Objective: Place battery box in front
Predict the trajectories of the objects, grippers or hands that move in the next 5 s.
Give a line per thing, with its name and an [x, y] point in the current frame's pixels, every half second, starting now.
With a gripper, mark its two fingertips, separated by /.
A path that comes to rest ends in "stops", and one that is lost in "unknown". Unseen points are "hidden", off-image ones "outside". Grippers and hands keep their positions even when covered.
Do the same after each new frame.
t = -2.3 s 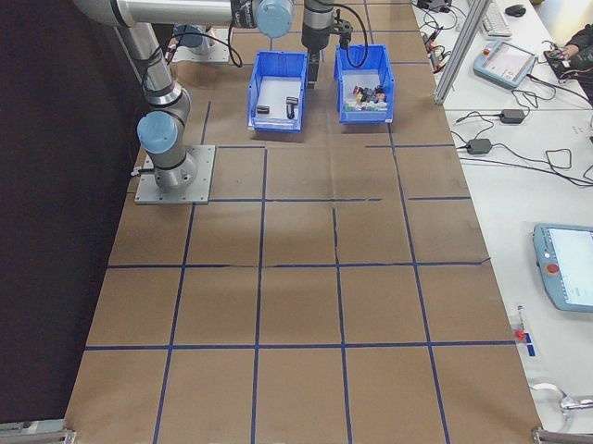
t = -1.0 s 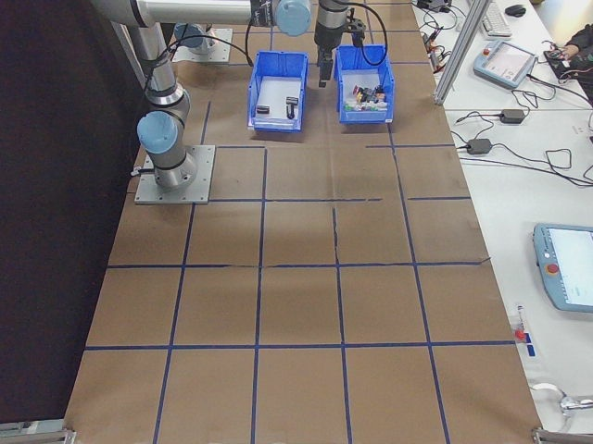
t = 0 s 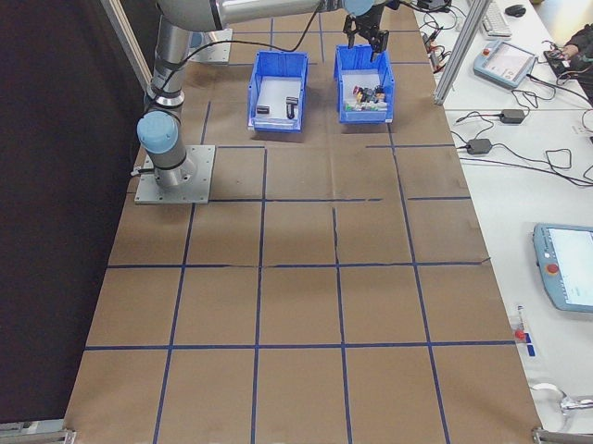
blue bin with black batteries: [278, 91] [278, 91] [278, 91] [278, 91] [278, 91] [279, 91] [280, 90] [285, 85] [303, 63] [330, 58] [364, 66]
blue bin with colorful buttons: [364, 84] [364, 84] [364, 84] [364, 84] [364, 84] [368, 84] [378, 83] [386, 89] [386, 121] [376, 143] [359, 156]
left gripper: outside outside [239, 36]/[263, 40] [242, 49]/[266, 52] [244, 63]/[268, 64] [247, 71]/[268, 71] [252, 72]/[264, 72] [259, 67]/[264, 67] [276, 42]/[281, 42] [302, 37]/[308, 37] [337, 47]/[342, 47]
right gripper: [350, 49]/[373, 60] [339, 49]/[364, 55] [329, 50]/[355, 51] [331, 59]/[351, 59] [333, 68]/[348, 68] [338, 72]/[349, 72] [349, 68]/[356, 68] [356, 72]/[361, 72] [353, 103]/[358, 103] [342, 124]/[346, 124] [324, 138]/[328, 138]

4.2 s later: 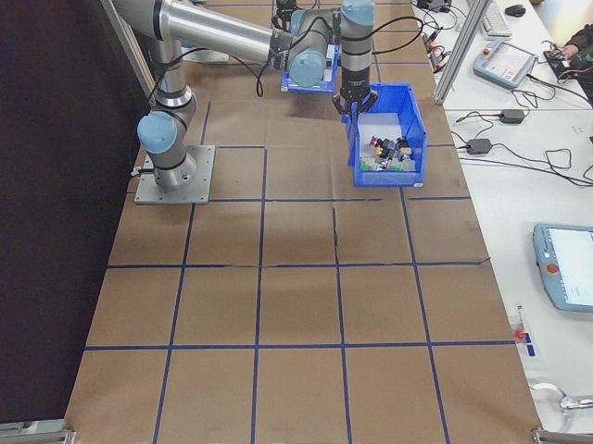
blue bin with black batteries: [310, 54] [344, 61] [375, 69] [377, 76] [379, 84] stops
blue bin with colorful buttons: [385, 135] [369, 148] [353, 160] [344, 157] [336, 154] [325, 141] [313, 123] [304, 110] [296, 99] stops
left gripper: [283, 31]/[288, 31] [317, 41]/[322, 41] [349, 50]/[353, 50] [350, 55]/[356, 55] [352, 59]/[358, 59] [341, 45]/[350, 46] [323, 20]/[338, 23] outside outside outside outside
right gripper: [352, 116]/[357, 116] [334, 130]/[339, 130] [317, 142]/[322, 142] [309, 140]/[314, 140] [301, 138]/[307, 138] [292, 124]/[298, 124] [282, 105]/[288, 105] [275, 94]/[280, 94] [268, 84]/[272, 84] stops

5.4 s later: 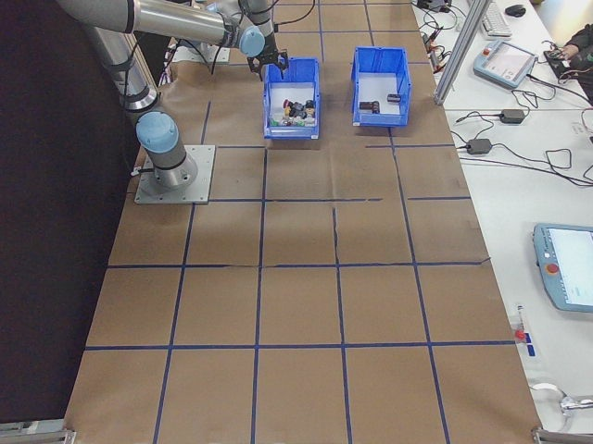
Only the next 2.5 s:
right gripper: [260, 80]/[283, 79] [272, 78]/[299, 77] [288, 78]/[305, 81] [303, 78]/[310, 85] [316, 78]/[314, 89] [316, 78]/[313, 89]

